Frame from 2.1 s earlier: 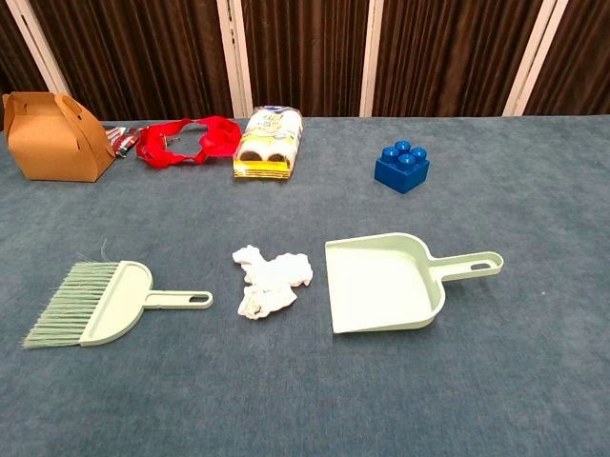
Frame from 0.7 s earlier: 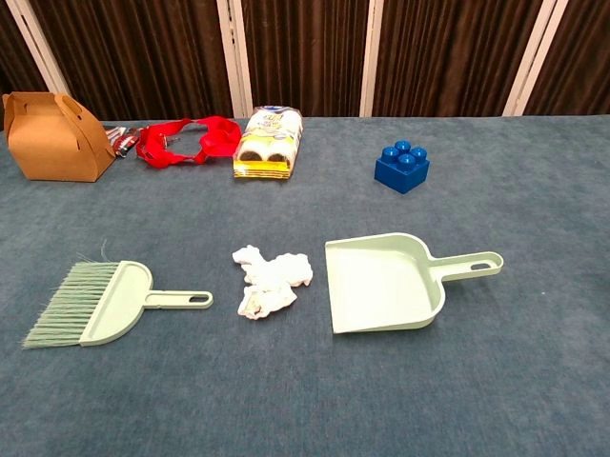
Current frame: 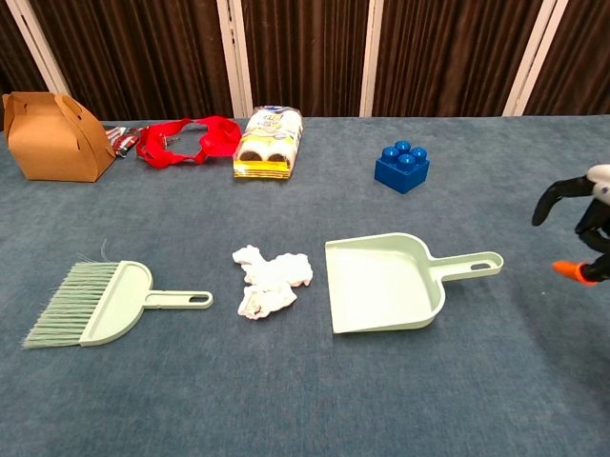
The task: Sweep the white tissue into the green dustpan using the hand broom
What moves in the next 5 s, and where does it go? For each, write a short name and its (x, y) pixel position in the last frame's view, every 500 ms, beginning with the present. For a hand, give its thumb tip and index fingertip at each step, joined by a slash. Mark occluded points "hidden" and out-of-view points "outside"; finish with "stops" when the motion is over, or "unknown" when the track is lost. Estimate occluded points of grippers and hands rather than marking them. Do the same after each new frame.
green dustpan: (394, 281) (394, 281) (394, 281) (394, 281) (392, 281) (388, 276) (394, 269) (394, 264) (396, 261) (400, 258) (403, 259)
left robot hand: outside outside outside outside outside outside outside (29, 250)/(59, 198) (101, 275)/(117, 248) (146, 302)/(160, 277) (159, 312)/(170, 289)
right robot hand: (555, 266)/(536, 223) (507, 277)/(494, 241) (482, 276)/(472, 248) (478, 282)/(469, 256) (476, 284)/(470, 261) (470, 273)/(463, 251) (476, 262)/(468, 239) (475, 256)/(467, 235) (477, 252)/(469, 230) (480, 252)/(474, 230) (482, 253)/(477, 232)

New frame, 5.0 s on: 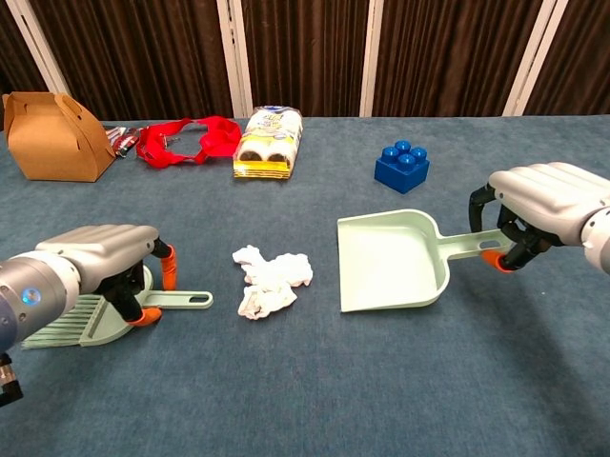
green hand broom: (107, 304) (132, 287) (178, 262) (206, 264) (252, 259) (313, 233) (323, 167) (255, 166) (248, 215) (308, 239) (363, 225)
green dustpan: (403, 259) (400, 259) (396, 260) (393, 269) (400, 262) (402, 253) (405, 253) (401, 258) (404, 263) (413, 261) (419, 259)
crumpled white tissue: (272, 281) (272, 281) (272, 281) (272, 281) (277, 279) (301, 272) (312, 268) (315, 278) (317, 277) (326, 274) (355, 272)
left robot hand: (159, 312)/(170, 289) (180, 284)/(186, 264) (215, 250)/(220, 226) (243, 250)/(247, 227) (291, 242)/(292, 218) (350, 212)/(348, 188) (345, 142)/(339, 115) (269, 142)/(267, 113) (261, 192)/(261, 165) (334, 223)/(335, 195) (391, 208)/(389, 181)
right robot hand: (482, 253)/(477, 232) (480, 250)/(473, 229) (477, 243)/(467, 222) (475, 251)/(463, 230) (480, 243)/(468, 222) (481, 237)/(471, 216) (485, 236)/(475, 215) (482, 243)/(473, 222) (485, 247)/(475, 226) (493, 245)/(481, 225) (500, 243)/(488, 223)

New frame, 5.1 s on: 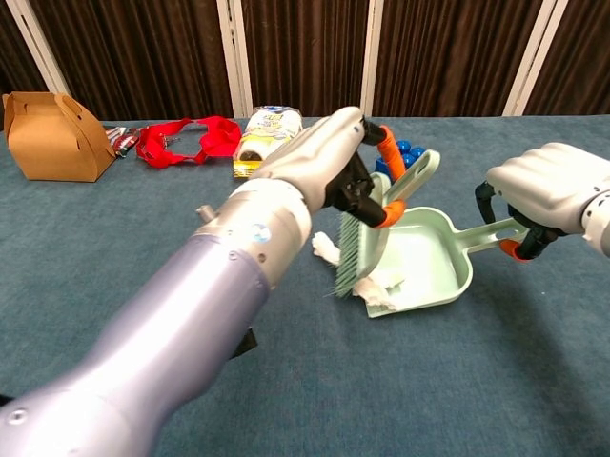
green hand broom: (374, 223) (406, 171) (340, 174) (339, 200) (380, 208) (403, 184) (367, 136) (283, 89) (173, 120) (134, 187) (193, 225)
crumpled white tissue: (360, 271) (388, 268) (379, 272) (377, 274) (390, 271) (409, 268) stops
left robot hand: (402, 205)/(399, 178) (429, 149)/(423, 121) (356, 152)/(353, 124) (356, 180)/(354, 151) (402, 188)/(398, 161) (427, 163)/(420, 134) (383, 111)/(379, 82) (289, 67)/(294, 39) (172, 107)/(184, 81) (102, 166)/(127, 119) (98, 188)/(148, 76)
right robot hand: (501, 243)/(490, 223) (504, 242)/(493, 222) (499, 250)/(488, 230) (499, 253)/(488, 232) (503, 251)/(491, 230) (507, 249)/(496, 228) (514, 248)/(488, 212) (529, 238)/(480, 180) (546, 230)/(496, 169) (552, 230)/(502, 169) (559, 223)/(509, 160)

